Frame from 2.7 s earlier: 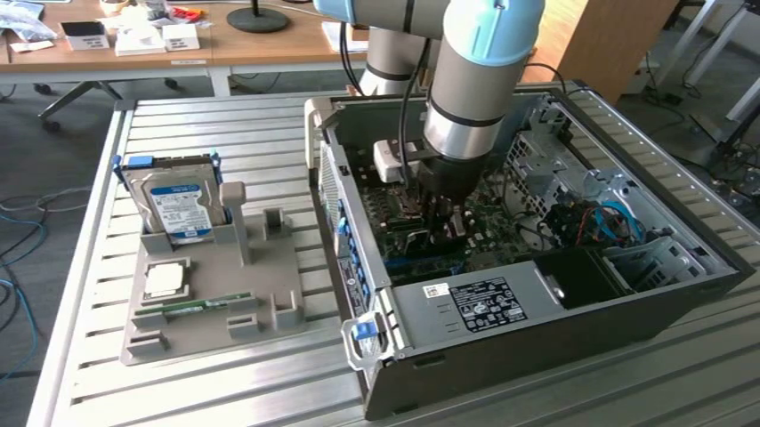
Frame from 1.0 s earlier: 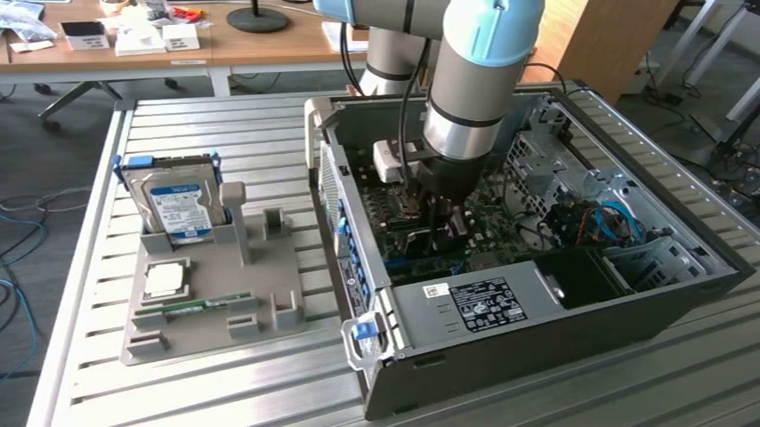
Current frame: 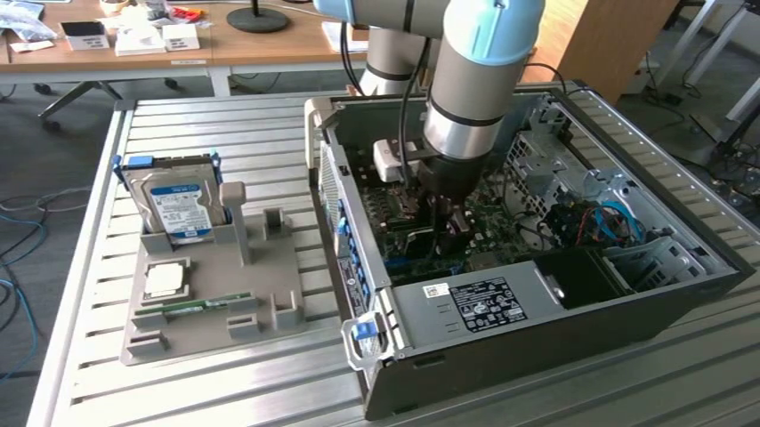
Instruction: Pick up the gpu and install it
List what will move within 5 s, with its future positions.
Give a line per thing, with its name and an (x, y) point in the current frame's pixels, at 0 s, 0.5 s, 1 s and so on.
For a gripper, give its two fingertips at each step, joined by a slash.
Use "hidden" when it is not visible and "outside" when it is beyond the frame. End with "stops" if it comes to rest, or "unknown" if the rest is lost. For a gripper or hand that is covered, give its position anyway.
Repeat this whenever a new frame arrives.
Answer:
gripper: (423, 220)/(436, 254) (424, 217)/(437, 251) (425, 212)/(439, 246) (427, 205)/(441, 240) (428, 201)/(443, 235) (429, 198)/(444, 232) stops

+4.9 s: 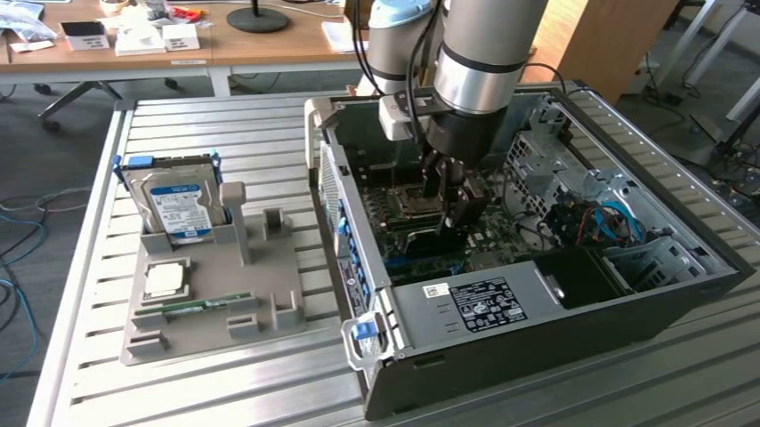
gripper: (430, 194)/(445, 229) (430, 194)/(445, 229) (430, 196)/(444, 228) (432, 202)/(441, 224) (435, 209)/(438, 217) (436, 213)/(436, 213) stops

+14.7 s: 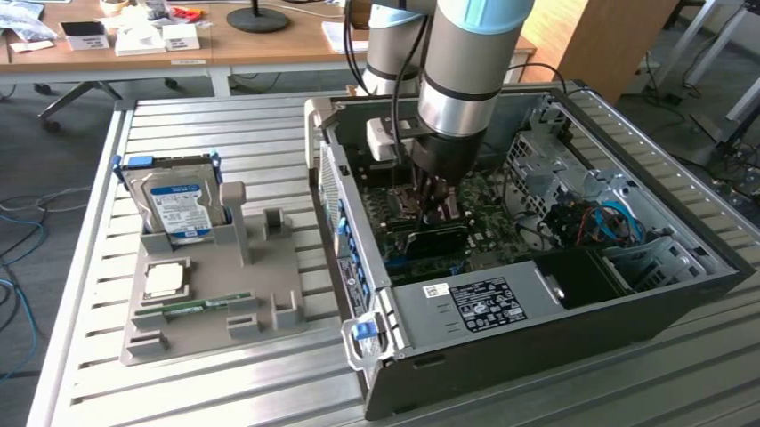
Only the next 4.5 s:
gripper: (424, 224)/(424, 224) (424, 224)/(424, 225) (424, 225)/(424, 225) (424, 225)/(424, 225) (424, 223)/(424, 223) (425, 220)/(425, 221) (425, 217)/(426, 218) (426, 215)/(426, 215) (427, 211)/(427, 212) (428, 207)/(429, 207)

